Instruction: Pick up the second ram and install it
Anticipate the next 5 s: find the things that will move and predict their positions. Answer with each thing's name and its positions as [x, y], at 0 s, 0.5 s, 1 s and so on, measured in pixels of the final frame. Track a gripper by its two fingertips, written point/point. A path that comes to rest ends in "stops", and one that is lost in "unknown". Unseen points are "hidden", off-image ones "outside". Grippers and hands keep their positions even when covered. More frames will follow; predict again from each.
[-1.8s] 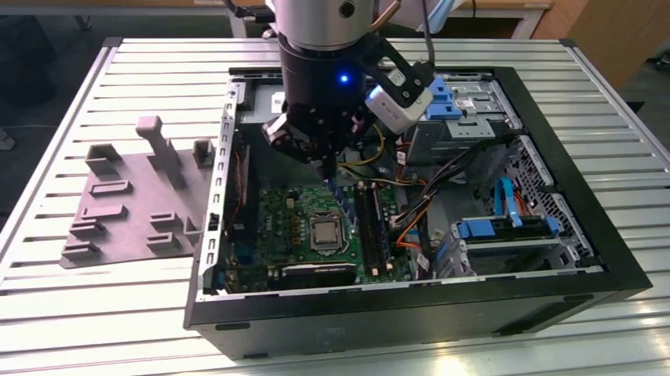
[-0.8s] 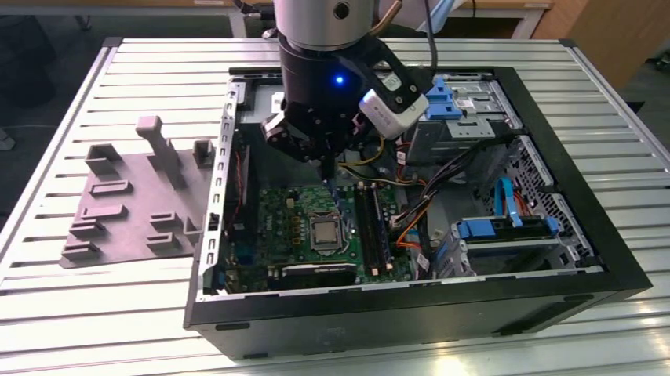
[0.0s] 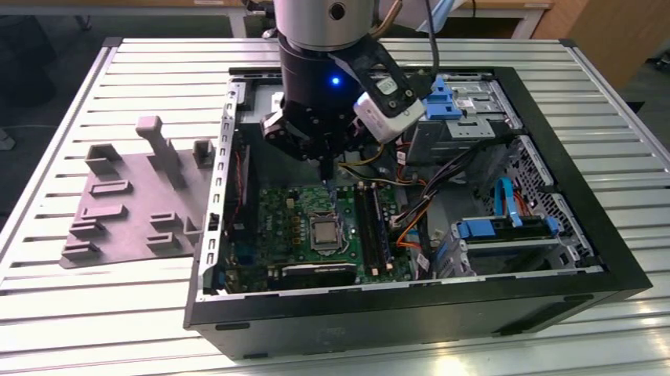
RAM stick: [328, 190] [327, 190] [327, 190] [327, 190] [328, 190] [334, 190] [341, 190] [347, 190] [353, 190] [359, 190] [365, 190]
gripper: [327, 179]/[325, 180] [326, 180]/[325, 180] [326, 180]/[325, 180] [326, 180]/[325, 180] [328, 180]/[327, 180] [334, 179]/[332, 180] [342, 179]/[340, 179] [348, 179]/[346, 179] [353, 179]/[351, 179] [359, 179]/[357, 179] [364, 179]/[363, 179]

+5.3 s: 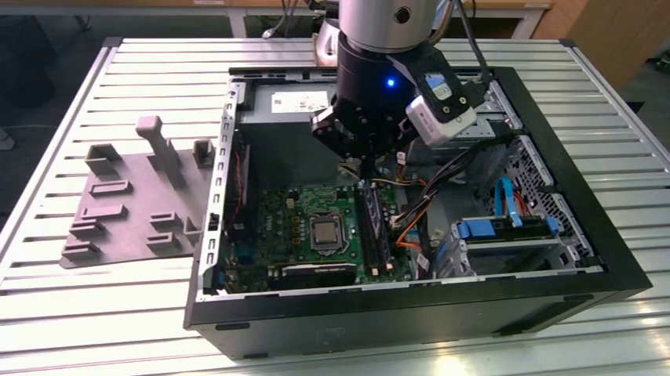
RAM stick: [368, 190] [372, 190] [376, 191] [379, 192] [378, 195] [377, 198] [377, 201] [377, 203] stops
gripper: [366, 179]/[365, 179] [370, 179]/[369, 179] [374, 179]/[373, 179] [376, 180]/[374, 180] [375, 184]/[374, 184] [374, 187]/[373, 187] [374, 189]/[372, 189] [373, 191]/[372, 191] stops

